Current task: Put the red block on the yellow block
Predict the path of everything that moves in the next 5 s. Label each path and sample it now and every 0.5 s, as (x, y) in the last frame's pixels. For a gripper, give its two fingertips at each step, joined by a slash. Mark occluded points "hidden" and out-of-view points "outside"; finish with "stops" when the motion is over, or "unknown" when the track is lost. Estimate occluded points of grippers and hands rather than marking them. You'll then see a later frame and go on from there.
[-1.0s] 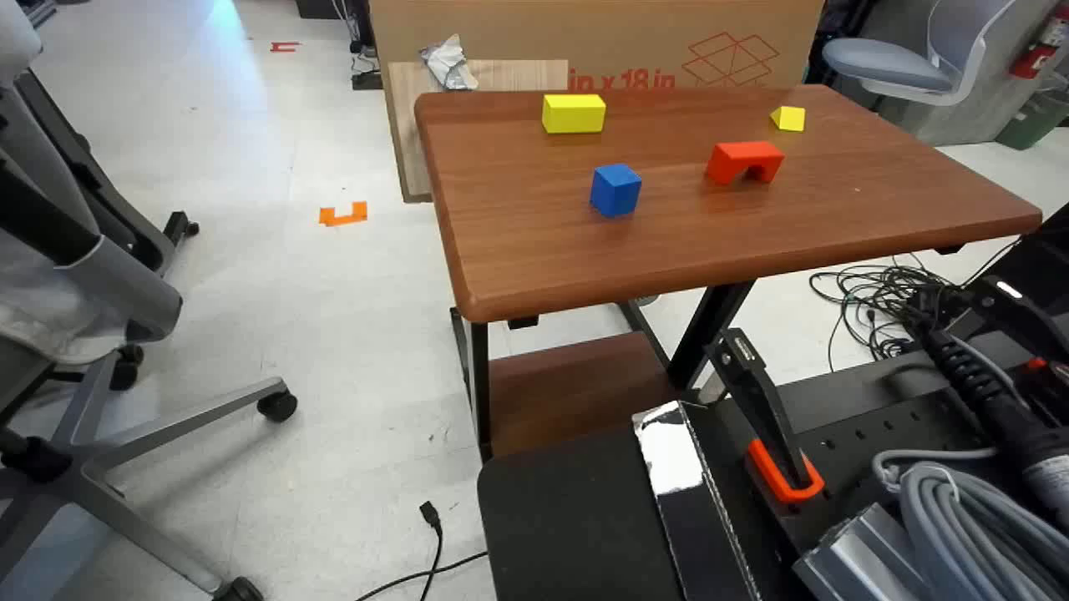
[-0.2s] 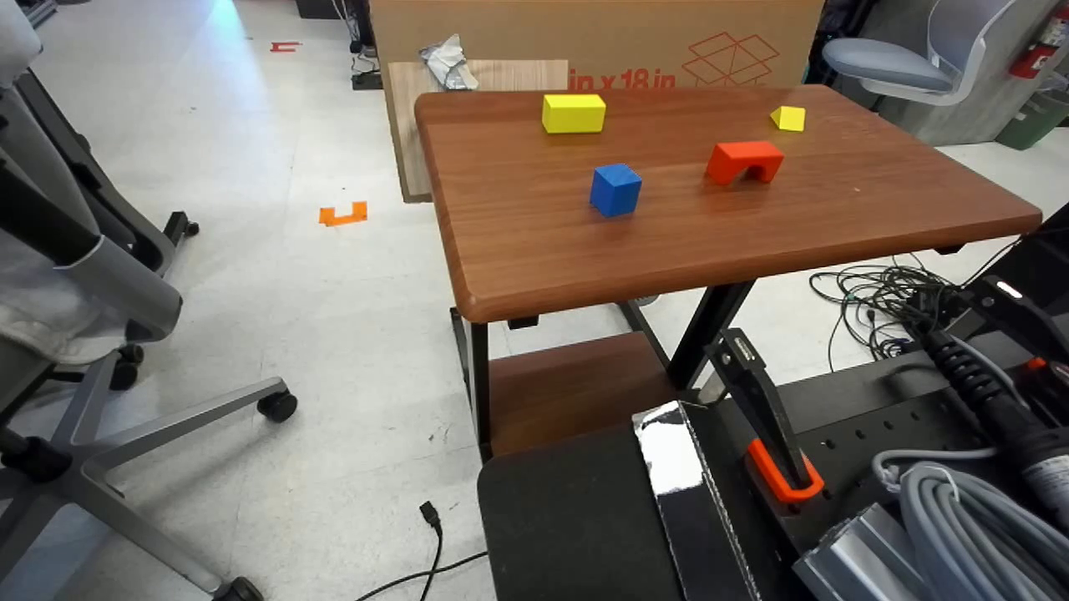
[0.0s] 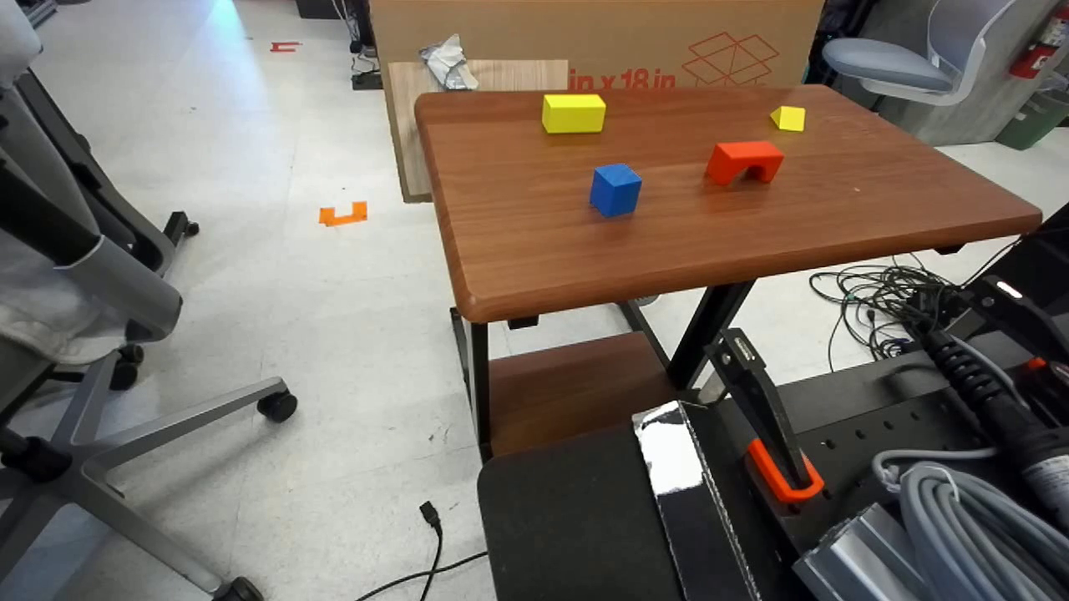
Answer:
red arch block: (743, 162) (743, 162) (743, 162) (743, 162) (743, 162) (743, 162) (743, 162) (743, 162) (749, 160) (745, 146) (701, 99)
gripper: outside outside outside (996, 20)/(883, 15) (885, 120)/(798, 123) (843, 137)/(766, 142) (815, 147)/(742, 154) (794, 150)/(724, 157) (774, 160)/(724, 166) (767, 150)/(719, 154) (724, 100)/(674, 102)

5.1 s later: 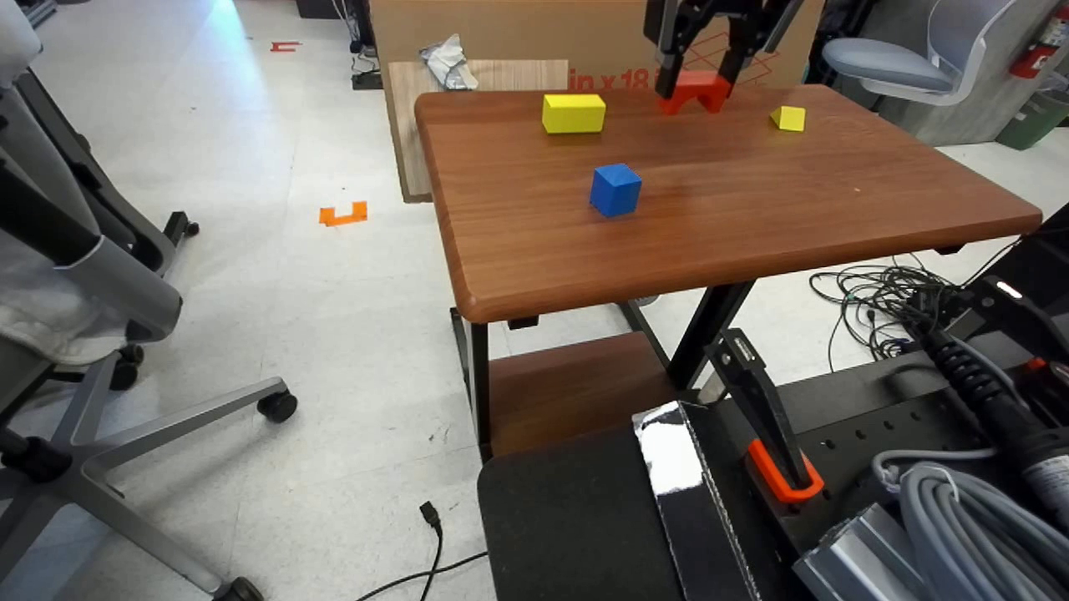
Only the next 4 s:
red arch block: (695, 92) (654, 80) (612, 68) (584, 62) (581, 67) (582, 73) (585, 81) stops
gripper: (717, 94)/(666, 95) (673, 47)/(618, 47) (637, 42)/(582, 42) (604, 65)/(551, 66) (601, 65)/(547, 67) (611, 76)/(558, 78) (612, 80)/(559, 82) (624, 75)/(547, 77) (633, 46)/(552, 45)

